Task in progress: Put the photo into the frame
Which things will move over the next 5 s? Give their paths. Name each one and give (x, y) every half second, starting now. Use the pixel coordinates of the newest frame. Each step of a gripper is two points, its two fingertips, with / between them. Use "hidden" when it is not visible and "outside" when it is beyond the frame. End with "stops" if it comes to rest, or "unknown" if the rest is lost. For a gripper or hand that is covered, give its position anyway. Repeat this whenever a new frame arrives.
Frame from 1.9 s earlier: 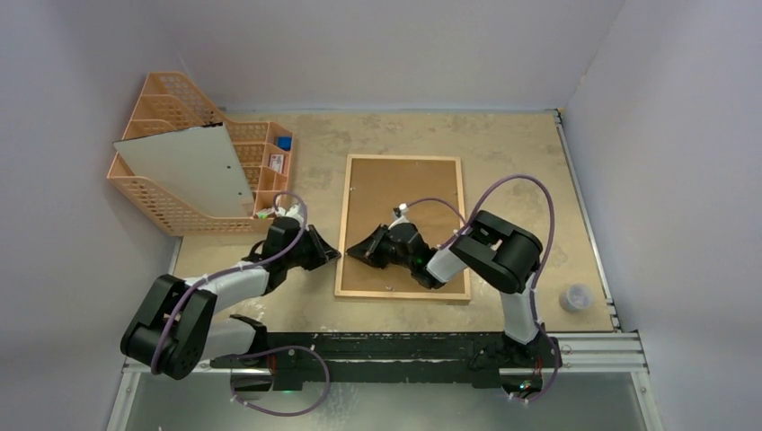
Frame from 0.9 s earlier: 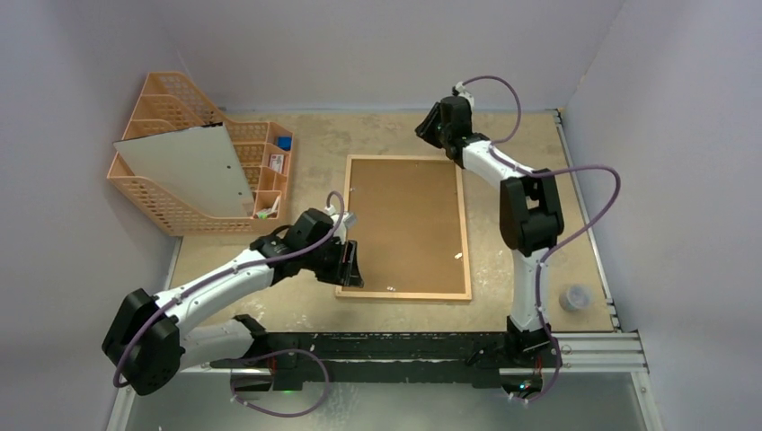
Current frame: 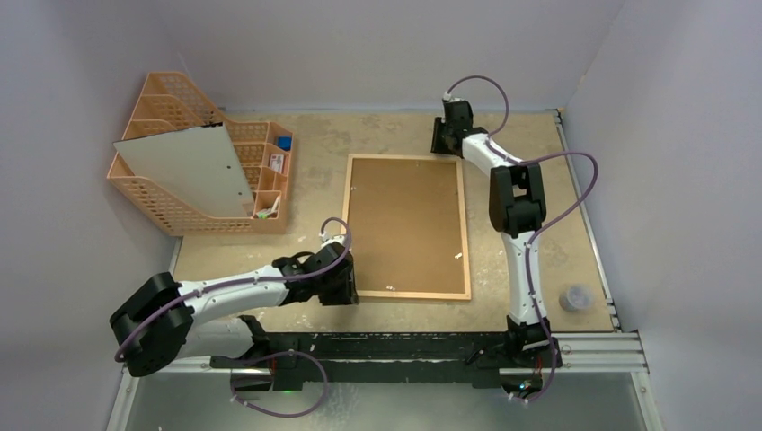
wooden picture frame: (405, 225) (410, 223) (419, 218) (423, 215) (425, 214) (425, 214) (425, 220) (419, 230) stops
robot's left gripper: (347, 300)/(357, 299) (336, 282)/(348, 279) (333, 256)/(344, 253) (338, 244)/(347, 242) (327, 231)/(348, 223) (335, 239)/(356, 228) (341, 235)/(361, 225) (329, 235)/(351, 225) (320, 237)/(335, 230) (331, 235)/(334, 234) (331, 235)/(333, 234)
robot's right gripper: (435, 149)/(442, 150) (456, 162)/(463, 163) (483, 185)/(487, 187) (477, 206)/(482, 210) (482, 153)/(503, 163) (478, 168)/(500, 175) (481, 190)/(499, 198) (481, 206)/(498, 218) (431, 201)/(446, 207) (355, 236)/(360, 238) (341, 242)/(345, 244)

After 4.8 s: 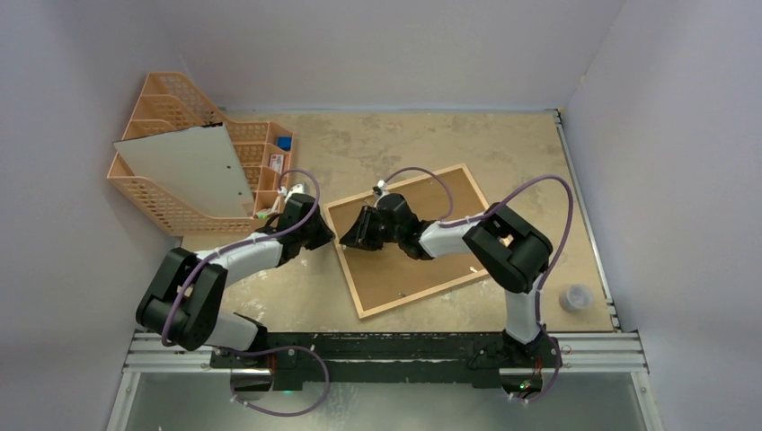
robot's left gripper: (331, 235)/(333, 234) (331, 235)/(333, 234) (331, 235)/(333, 234) (333, 235)/(334, 234) (333, 235)/(334, 234) (333, 235)/(334, 234) (333, 234)/(334, 234) (329, 223)/(332, 222) (341, 182)/(361, 182) (357, 185)/(374, 188) (360, 187)/(377, 189)
robot's right gripper: (341, 241)/(346, 242) (345, 242)/(349, 243) (343, 244)/(347, 246) (339, 245)/(343, 247) (344, 244)/(348, 246) (340, 243)/(345, 245) (339, 242)/(343, 244) (368, 222)/(374, 224) (417, 229)/(436, 239) (432, 264)/(455, 277) (439, 272)/(462, 286)

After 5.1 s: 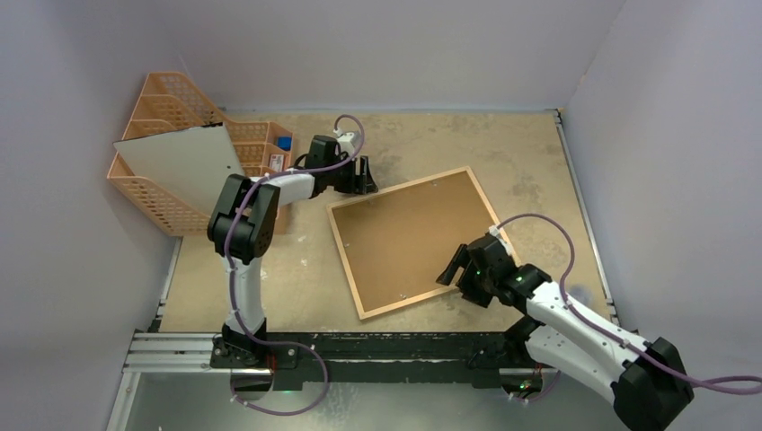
wooden picture frame: (419, 237) (417, 230) (411, 228) (407, 230) stops
robot's left gripper: (361, 187)/(377, 189) (358, 192)/(372, 191) (341, 222)/(356, 219) (343, 251)/(360, 250) (330, 251)/(351, 252) (335, 255)/(350, 255) stops
robot's right gripper: (439, 279)/(462, 294) (436, 263)/(459, 278) (449, 232)/(472, 242) (446, 211)/(469, 221) (447, 214)/(469, 225) (448, 217)/(469, 228) stops

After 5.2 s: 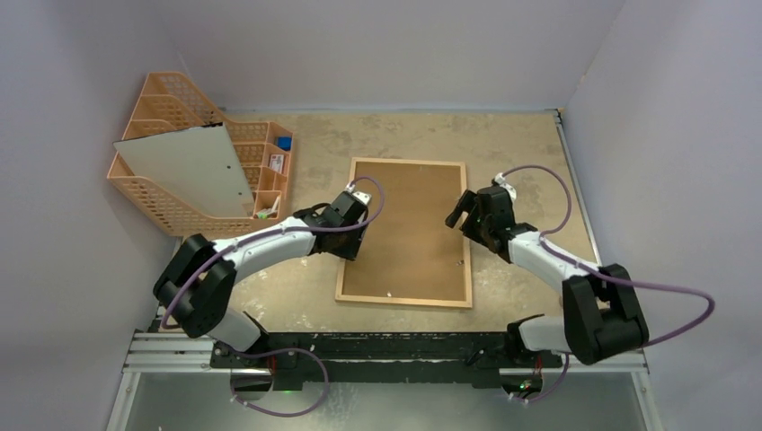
wooden picture frame: (405, 230) (405, 230) (406, 230) (408, 229) (408, 228) (408, 228) (407, 222) (406, 220) (404, 218) (402, 214) (391, 205)
robot's left gripper: (340, 248)/(354, 253) (332, 259)/(345, 260) (340, 266)/(345, 266) (343, 266)/(346, 266) (343, 266)/(346, 266) (344, 268)/(347, 267) (347, 265)/(350, 265) (347, 265)/(350, 264) (347, 265)/(350, 264) (348, 263)/(351, 263) (350, 259)/(353, 259)
robot's right gripper: (448, 220)/(473, 233) (431, 221)/(446, 228) (370, 259)/(375, 262) (346, 253)/(353, 256) (345, 253)/(352, 258) (346, 253)/(351, 257) (349, 245)/(352, 247) (352, 238)/(357, 241) (355, 246)/(361, 249) (353, 246)/(356, 248) (355, 244)/(355, 244)

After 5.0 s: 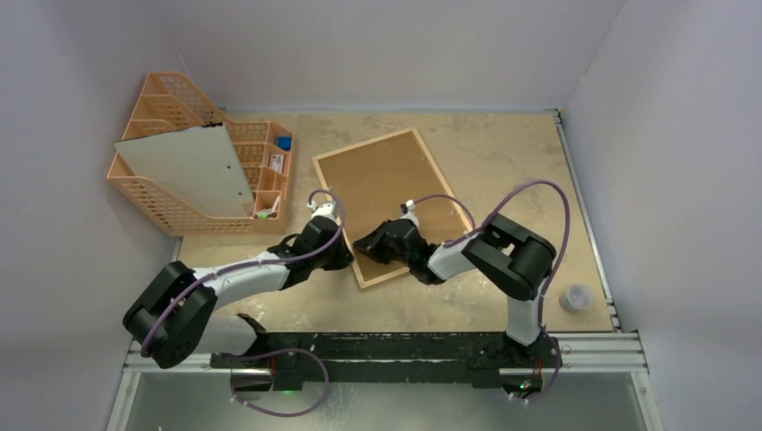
wooden picture frame: (391, 205) (391, 205) (391, 205) (391, 205) (391, 205) (391, 205) (385, 203) (373, 200) (371, 192) (373, 170) (377, 155)
robot's left gripper: (350, 259)/(353, 259) (315, 255)/(330, 252) (285, 249)/(305, 238) (284, 251)/(305, 239) (287, 257)/(307, 245) (303, 271)/(321, 260) (329, 271)/(346, 261) (348, 262)/(353, 258) (344, 251)/(349, 247) (332, 198)/(341, 197) (340, 168)/(350, 171)
robot's right gripper: (355, 244)/(355, 244) (345, 209)/(356, 211) (341, 219)/(353, 216) (331, 228)/(343, 223) (339, 229)/(348, 225) (341, 225)/(344, 224) (333, 222)/(336, 221) (318, 212)/(321, 211) (320, 187)/(339, 184) (394, 123)/(416, 128) (383, 128)/(406, 136)

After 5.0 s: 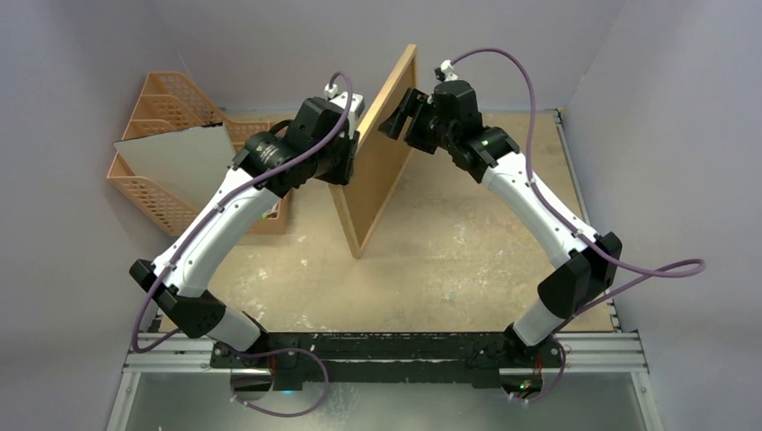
wooden picture frame: (377, 154) (379, 152) (385, 151) (405, 159) (421, 169) (418, 186) (411, 199) (412, 209) (412, 218) stops
robot's left gripper: (341, 167)/(350, 170) (343, 166)/(353, 170) (354, 167)/(365, 172) (388, 178)/(407, 196) (388, 158)/(410, 174) (373, 146)/(400, 149) (332, 168)/(358, 165) (330, 198)/(354, 195) (322, 212)/(347, 206) (302, 240)/(329, 230) (318, 271)/(342, 260)
robot's right gripper: (381, 127)/(404, 136) (374, 106)/(393, 118) (379, 112)/(397, 123) (414, 113)/(429, 123) (442, 133)/(452, 139) (452, 162)/(462, 168) (450, 180)/(458, 187) (455, 195)/(467, 205) (463, 219)/(476, 231) (486, 195)/(500, 211) (476, 150)/(493, 159)

